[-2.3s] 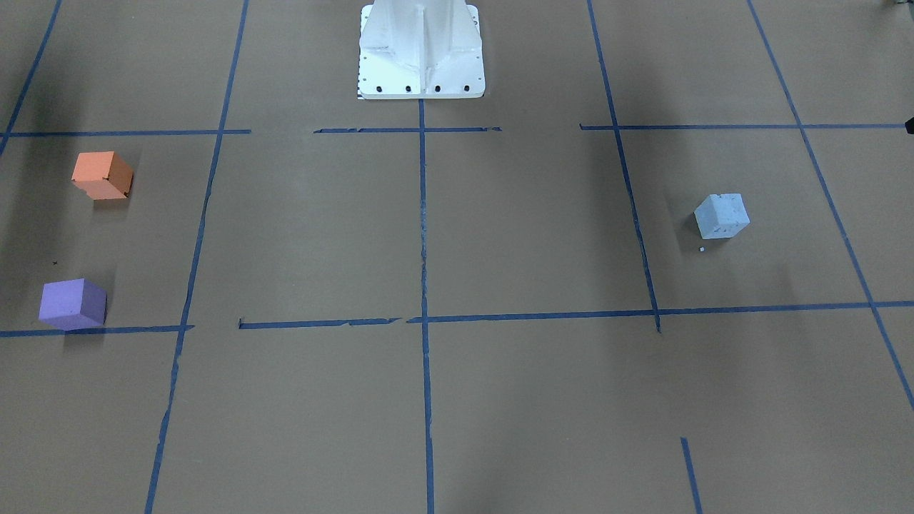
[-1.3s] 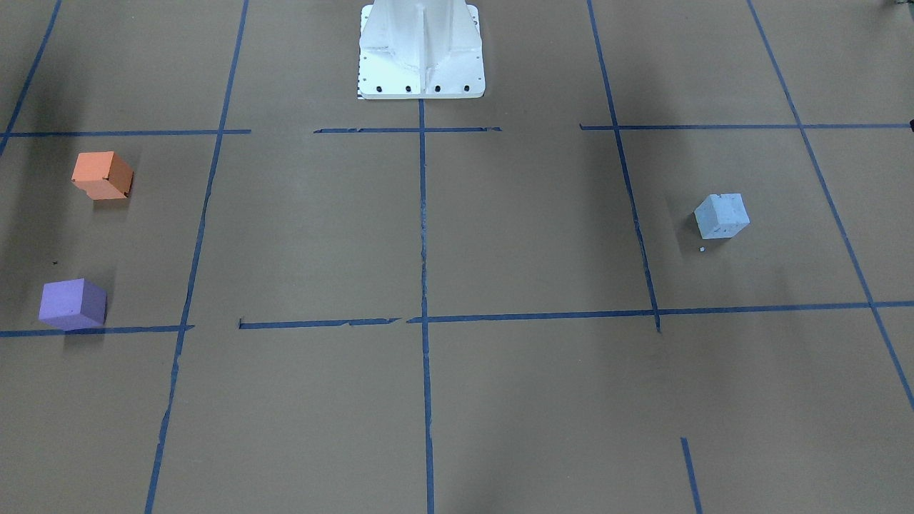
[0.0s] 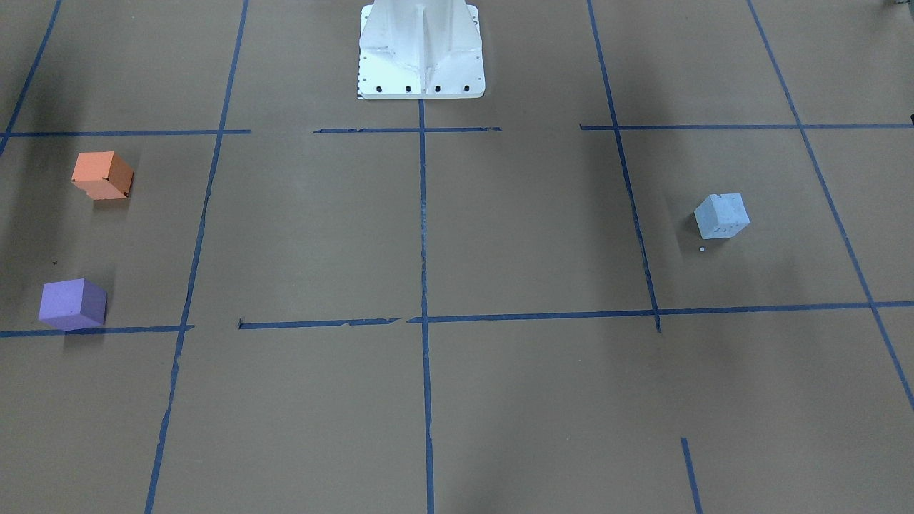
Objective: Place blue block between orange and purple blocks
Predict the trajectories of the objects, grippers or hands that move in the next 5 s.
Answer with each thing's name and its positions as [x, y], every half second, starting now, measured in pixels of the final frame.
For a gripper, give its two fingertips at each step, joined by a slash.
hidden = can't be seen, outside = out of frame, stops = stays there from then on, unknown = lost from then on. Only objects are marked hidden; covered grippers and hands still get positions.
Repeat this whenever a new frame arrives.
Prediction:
light blue block: [721, 216] [721, 216] [721, 216] [721, 216] [716, 218] [699, 225] [594, 229] [474, 234] [422, 236] stops
robot's left gripper: outside outside/[895, 124] [877, 167]/[826, 158] [784, 211]/[736, 205] [739, 220]/[695, 216] [719, 224]/[684, 221] [612, 243]/[583, 238] [460, 233]/[431, 229] [434, 238]/[407, 237] [443, 235]/[397, 232] [473, 218]/[422, 212]
robot's right gripper: outside outside outside outside outside outside outside outside outside outside [142, 205]/[93, 212]

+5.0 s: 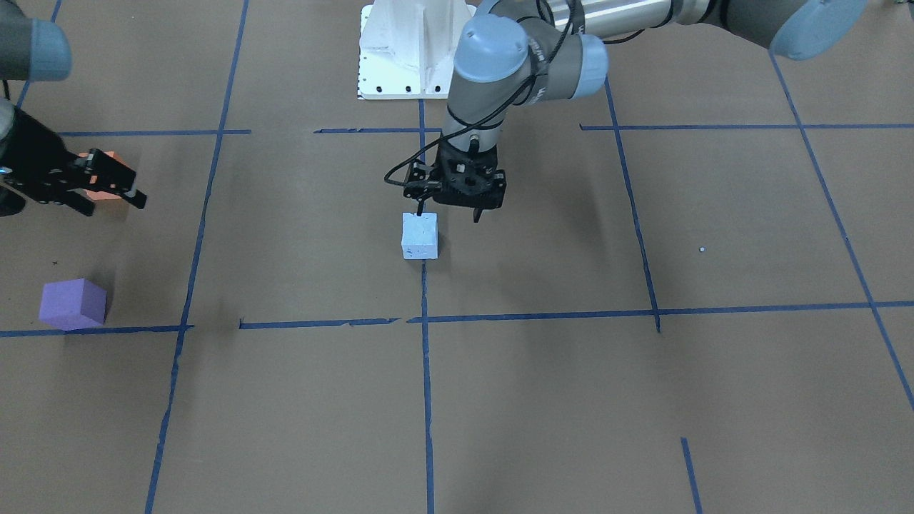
light blue block: [420, 236] [420, 236] [420, 236] [420, 236] [419, 236] [417, 239] [343, 231] [215, 218] [118, 213] [107, 226] [96, 238]
robot's left gripper: [473, 218]/[422, 212] [565, 169]/[513, 157] [614, 157]/[562, 146] stops
robot's right gripper: [142, 205]/[93, 212] [341, 206]/[292, 204] [434, 224]/[383, 218] [437, 227]/[387, 226] [438, 234]/[389, 233] [433, 242]/[403, 242] [386, 239]/[357, 239] [207, 216]/[176, 216] [133, 215]/[101, 214] [109, 231]/[78, 228] [111, 240]/[76, 236]

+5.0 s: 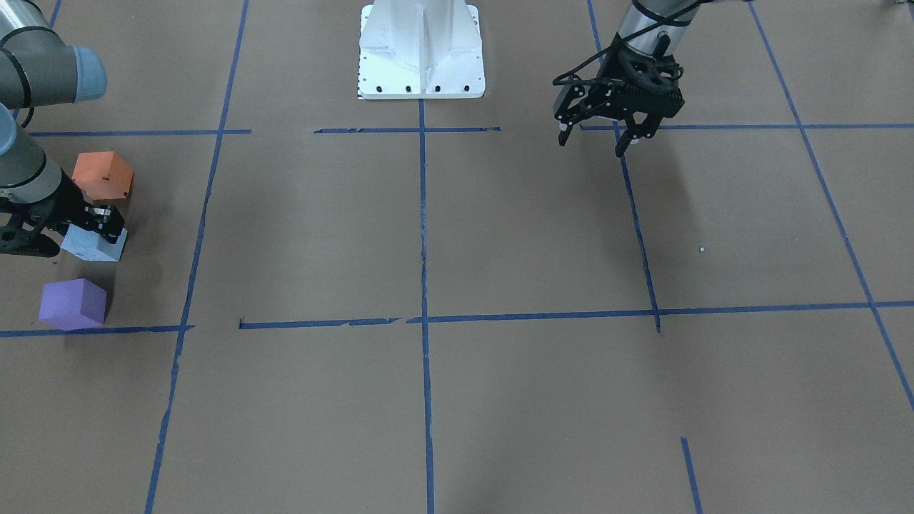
robot's left gripper: [616, 154]/[563, 143] [618, 154]/[566, 143] [676, 165]/[621, 154] [809, 158]/[748, 140] outside/[863, 114] outside/[884, 108] outside/[883, 101] outside/[883, 99] outside/[882, 98] outside/[907, 108] outside
robot's right gripper: [111, 240]/[76, 236] [101, 237]/[44, 232] outside outside outside outside outside outside outside outside outside

